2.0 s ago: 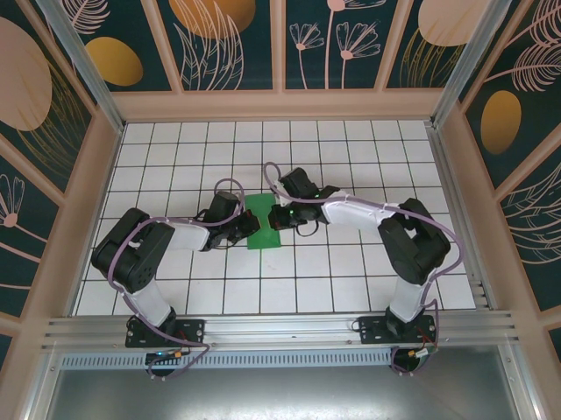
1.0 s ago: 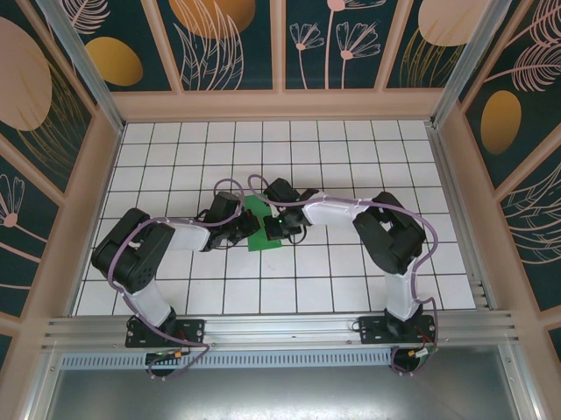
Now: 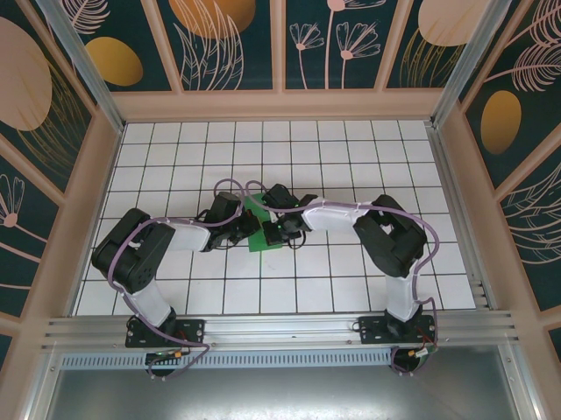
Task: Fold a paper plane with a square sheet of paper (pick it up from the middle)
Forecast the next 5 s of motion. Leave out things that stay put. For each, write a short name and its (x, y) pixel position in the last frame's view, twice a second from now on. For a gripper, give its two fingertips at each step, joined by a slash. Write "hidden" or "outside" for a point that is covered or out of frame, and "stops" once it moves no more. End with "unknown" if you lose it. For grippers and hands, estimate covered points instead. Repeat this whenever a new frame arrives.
robot's left gripper: (257, 225)/(257, 225) (257, 225)/(258, 225) (257, 225)/(258, 225) (257, 225)/(258, 225) (257, 225)/(258, 225) (257, 225)/(258, 225) (255, 225)/(256, 225) (255, 221)/(256, 221) (264, 225)/(265, 225) (269, 231)/(270, 230) (267, 234)/(267, 234)
robot's right gripper: (271, 240)/(272, 240) (283, 242)/(283, 242) (279, 237)/(279, 237) (273, 240)/(274, 240) (283, 245)/(284, 245) (281, 240)/(281, 239) (279, 240)/(280, 240) (274, 235)/(275, 235) (276, 240)/(276, 240) stops

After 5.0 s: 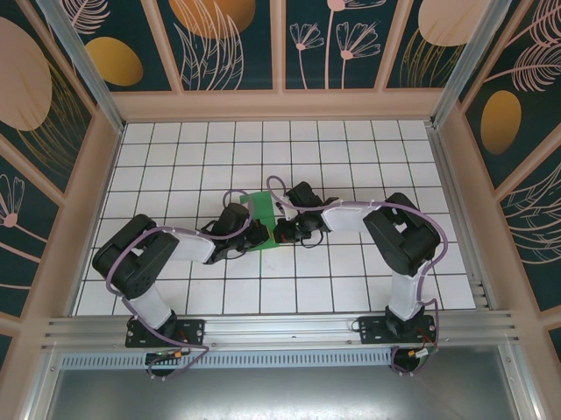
green paper sheet: (259, 220) (259, 220) (260, 220) (260, 220) (260, 220) (260, 220) (260, 218) (261, 217) (261, 217) (246, 203) (230, 190)
robot's left gripper: (267, 234)/(267, 234) (256, 227)/(257, 227) (235, 218)/(237, 217) (213, 207)/(233, 193) (215, 222)/(234, 207) (224, 229)/(241, 214) (237, 228)/(250, 213) (256, 217)/(267, 206) (261, 218)/(271, 210) (264, 217)/(266, 216) (240, 187)/(241, 187)
robot's right gripper: (276, 240)/(277, 240) (277, 240)/(277, 240) (277, 240)/(277, 240) (275, 211)/(285, 211) (268, 215)/(277, 215) (268, 218)/(273, 218) (273, 214)/(274, 214) (278, 211)/(279, 211) (278, 209)/(284, 212) (298, 182)/(309, 186) (323, 172)/(338, 177)

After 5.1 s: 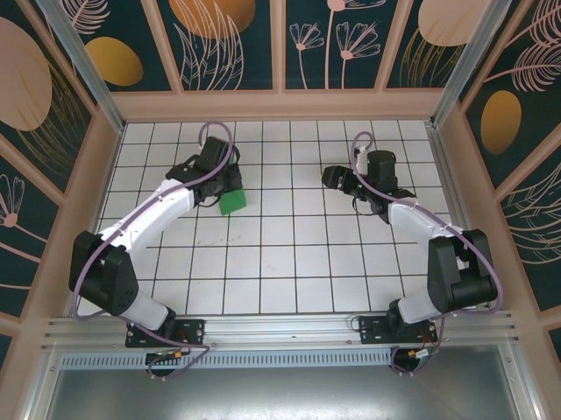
green paper sheet: (227, 187) (209, 184) (221, 184) (236, 198) (241, 203) (243, 205) (249, 208) (269, 217) (278, 220) stops
robot's left gripper: (231, 180)/(232, 180) (211, 196)/(212, 196) (235, 199)/(241, 202) (252, 198)/(263, 201) (260, 180)/(285, 178) (199, 209)/(222, 192) (181, 219)/(203, 200) (188, 220)/(211, 204) (214, 216)/(231, 205) (267, 204)/(273, 201) (270, 209)/(273, 208)
robot's right gripper: (324, 173)/(340, 178) (332, 173)/(350, 178) (336, 173)/(353, 178) (342, 175)/(358, 182) (329, 181)/(342, 186) (254, 189)/(256, 190) (231, 204)/(232, 204) (250, 220)/(251, 220) (274, 214)/(286, 215) (293, 220)/(309, 227) (296, 220)/(309, 228)

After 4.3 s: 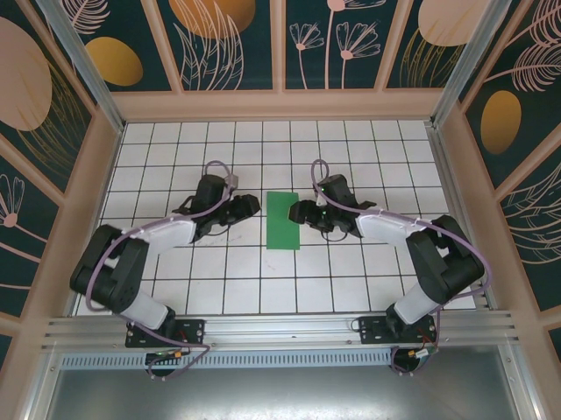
robot's left gripper: (251, 209)/(259, 205) (272, 208)/(276, 206) (270, 209)/(273, 208) stops
robot's right gripper: (291, 215)/(306, 221) (294, 218)/(308, 226) (295, 228)/(307, 235) (290, 226)/(302, 232) (288, 217)/(301, 222) (284, 220)/(296, 224) (284, 231)/(295, 237) (281, 229)/(290, 237) (282, 223)/(289, 230) (291, 238)/(294, 241) (293, 238)/(294, 239)

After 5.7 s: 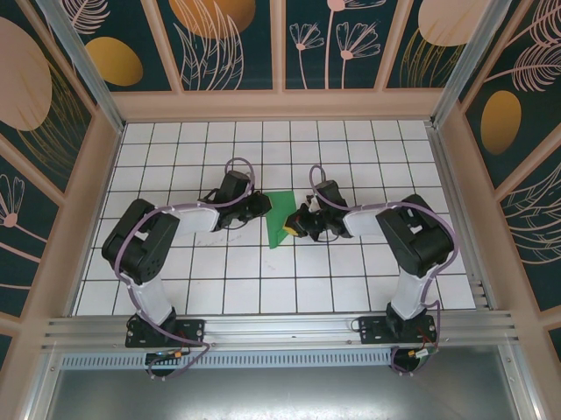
robot's left gripper: (266, 206)/(269, 205) (269, 210)/(271, 209) (269, 210)/(271, 209) (269, 210)/(271, 209) (269, 210)/(271, 209) (269, 210)/(271, 209) (269, 210)/(271, 209) (266, 209)/(271, 207) (251, 203)/(256, 200) (265, 213)/(266, 212) (269, 220)/(269, 219)
robot's right gripper: (284, 227)/(285, 227) (282, 226)/(282, 226) (280, 223)/(280, 223) (278, 222)/(278, 222) (276, 223)/(276, 223) (274, 223)/(275, 223) (274, 223)/(274, 223) (272, 221)/(275, 223) (270, 219)/(274, 223) (274, 223)/(275, 224) (274, 224)/(274, 224)

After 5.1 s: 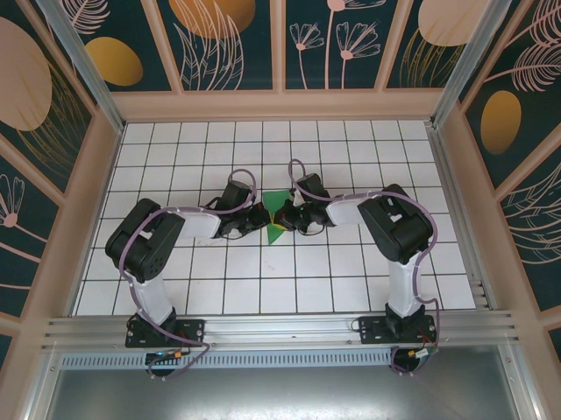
robot's left gripper: (269, 220)/(269, 220) (268, 220)/(268, 220) (268, 220)/(268, 220) (268, 220)/(268, 219) (267, 218)/(268, 218) (268, 217)/(268, 217) (268, 217)/(268, 217) (266, 208)/(269, 207) (276, 229)/(277, 228) (275, 232)/(275, 231) (267, 239)/(268, 239)
robot's right gripper: (274, 224)/(274, 224) (276, 223)/(276, 223) (282, 221)/(283, 222) (287, 216)/(288, 216) (289, 220)/(289, 220) (296, 211)/(297, 212) (284, 220)/(284, 220) stops

